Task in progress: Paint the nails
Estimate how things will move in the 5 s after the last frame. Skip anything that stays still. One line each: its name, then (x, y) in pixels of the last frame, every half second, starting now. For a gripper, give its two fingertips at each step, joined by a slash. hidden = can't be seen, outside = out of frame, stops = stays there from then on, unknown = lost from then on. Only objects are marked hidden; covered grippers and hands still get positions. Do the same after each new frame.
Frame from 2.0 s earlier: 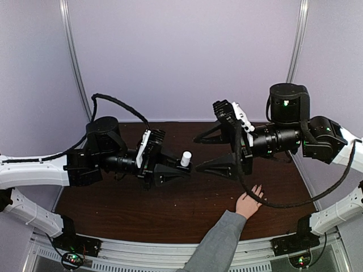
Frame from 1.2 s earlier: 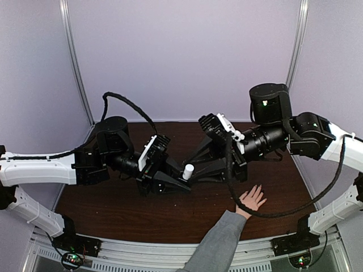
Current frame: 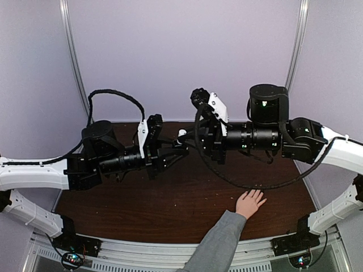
nail polish bottle with white cap: (181, 140) (182, 136) (184, 136) (186, 151) (189, 173) (188, 178) (188, 178) (185, 169) (182, 150) (182, 137) (184, 136)
robot's left gripper: (185, 144)/(187, 151) (183, 137)/(188, 142) (186, 138)/(190, 143) (190, 151)/(191, 158) (196, 179)/(193, 187) (196, 187)/(191, 195) (196, 187)/(191, 195) (195, 181)/(192, 189) (188, 158)/(189, 165) (185, 139)/(188, 145) (187, 138)/(191, 143)
robot's right gripper: (178, 140)/(180, 135) (180, 133)/(183, 130) (186, 135)/(194, 127) (191, 155)/(197, 134) (198, 173)/(193, 149) (192, 180)/(187, 165) (190, 181)/(186, 170) (188, 177)/(186, 171) (182, 154)/(183, 149) (180, 136)/(183, 133) (180, 136)/(187, 131)

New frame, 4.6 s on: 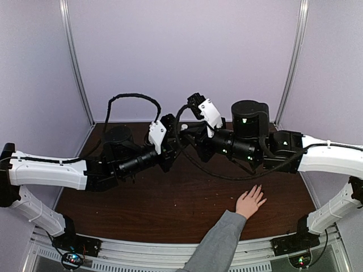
nail polish bottle with white cap: (183, 134) (185, 137) (184, 162) (184, 179) (185, 182) (183, 173) (181, 162) (180, 141) (179, 135) (180, 135) (184, 146)
robot's left gripper: (185, 137)/(189, 142) (187, 140)/(191, 146) (193, 171)/(192, 179) (192, 187)/(188, 195) (193, 191)/(189, 199) (192, 186)/(189, 193) (189, 165)/(188, 173) (185, 141)/(188, 147) (183, 136)/(188, 141) (182, 134)/(187, 139) (193, 151)/(195, 157)
robot's right gripper: (181, 134)/(184, 131) (179, 140)/(190, 129) (187, 167)/(189, 147) (192, 186)/(186, 167) (188, 190)/(183, 178) (184, 182)/(183, 177) (181, 162)/(181, 157) (179, 137)/(181, 133) (178, 134)/(181, 131) (179, 138)/(190, 128) (187, 161)/(197, 133)

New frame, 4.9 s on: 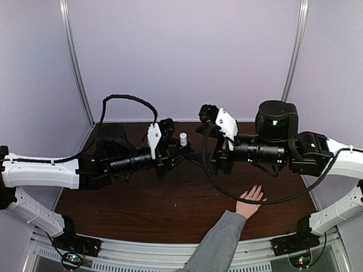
nail polish bottle with white cap: (184, 143) (188, 168) (188, 181) (187, 176) (188, 161) (188, 146) (189, 143) (189, 151) (190, 166) (190, 175) (189, 166)
robot's left gripper: (190, 145)/(193, 151) (199, 176)/(196, 184) (198, 191)/(194, 199) (198, 191)/(194, 199) (195, 169)/(195, 177) (193, 146)/(196, 153) (192, 139)/(196, 144) (193, 147)/(195, 154) (200, 175)/(198, 183) (200, 182)/(197, 190) (198, 168)/(197, 176)
robot's right gripper: (185, 156)/(196, 131) (196, 181)/(192, 149) (188, 192)/(183, 176) (186, 186)/(184, 180) (185, 167)/(185, 162) (187, 142)/(190, 139) (189, 135)/(193, 132) (194, 145)/(204, 126) (194, 176)/(190, 155) (191, 179)/(189, 174) (189, 167)/(188, 162)

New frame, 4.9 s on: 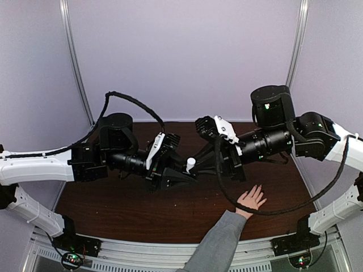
nail polish bottle with white cap: (189, 168) (189, 150) (187, 139) (188, 138) (193, 138) (202, 134) (198, 146) (185, 171) (184, 175) stops
robot's left gripper: (199, 173)/(197, 181) (194, 150)/(196, 157) (191, 140)/(195, 146) (193, 142)/(196, 148) (193, 142)/(197, 148) (178, 133)/(194, 156) (146, 126)/(165, 144) (135, 129)/(156, 142) (131, 130)/(153, 141) (128, 133)/(151, 139) (114, 142)/(135, 142)
robot's right gripper: (189, 171)/(189, 166) (187, 148)/(189, 144) (188, 141)/(195, 132) (187, 140)/(194, 131) (187, 138)/(190, 135) (203, 127)/(206, 125) (193, 149)/(196, 147) (184, 167)/(186, 165) (182, 172)/(187, 169) (180, 172)/(196, 160) (207, 142)/(226, 133)

